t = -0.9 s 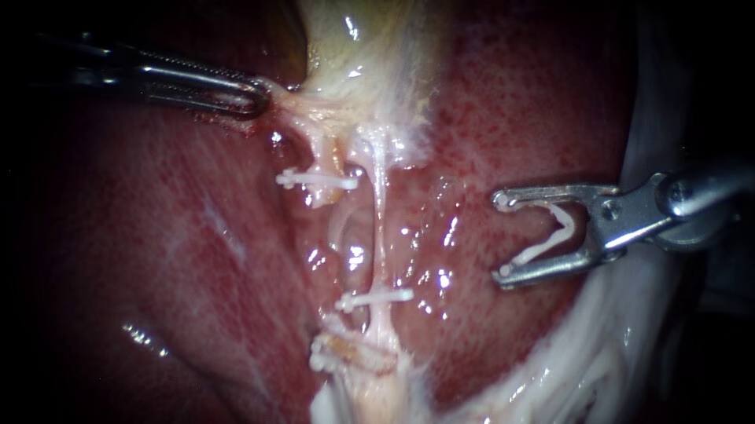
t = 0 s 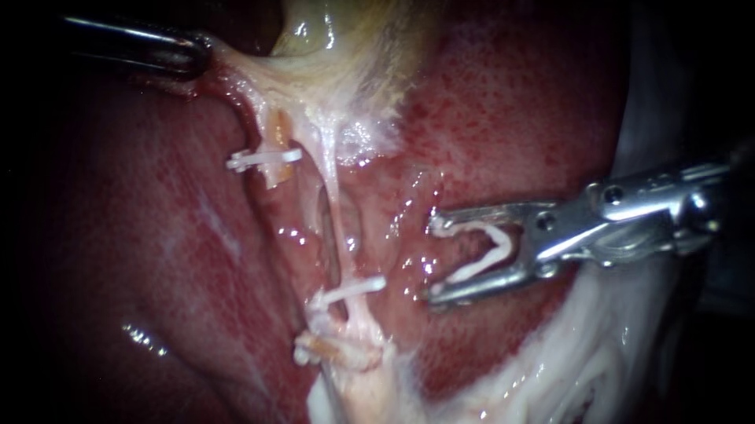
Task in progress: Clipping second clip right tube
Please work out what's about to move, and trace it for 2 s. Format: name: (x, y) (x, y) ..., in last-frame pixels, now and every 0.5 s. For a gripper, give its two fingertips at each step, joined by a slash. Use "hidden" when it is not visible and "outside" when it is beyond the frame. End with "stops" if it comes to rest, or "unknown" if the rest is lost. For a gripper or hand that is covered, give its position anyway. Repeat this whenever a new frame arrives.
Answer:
white surgical clip: (477, 252) (395, 260) (359, 271) (343, 288) (343, 299)
right gripper: (432, 223)/(428, 300) (353, 240)/(349, 303) (316, 250)/(315, 304) (297, 269)/(302, 325) (295, 280)/(296, 338)

